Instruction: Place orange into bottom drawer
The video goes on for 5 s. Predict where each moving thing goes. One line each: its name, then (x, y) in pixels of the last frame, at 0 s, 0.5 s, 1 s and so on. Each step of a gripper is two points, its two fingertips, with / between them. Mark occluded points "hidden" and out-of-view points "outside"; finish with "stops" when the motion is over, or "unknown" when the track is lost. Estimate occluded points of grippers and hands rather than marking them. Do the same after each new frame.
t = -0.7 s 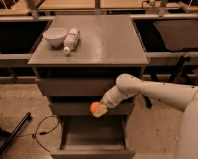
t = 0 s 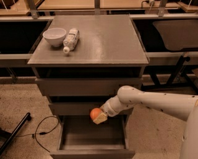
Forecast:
orange: (96, 114) (97, 117) (98, 120) (99, 122) (101, 124) (100, 125) (100, 127) (100, 129) (100, 130) stops
robot gripper: (94, 122)/(95, 111) (95, 124)/(96, 113) (96, 127)/(97, 116) (97, 129)/(98, 118) (98, 130)/(99, 120) (98, 132)/(98, 121) (98, 133)/(98, 123) (98, 134)/(98, 125) (98, 136)/(98, 126) stops

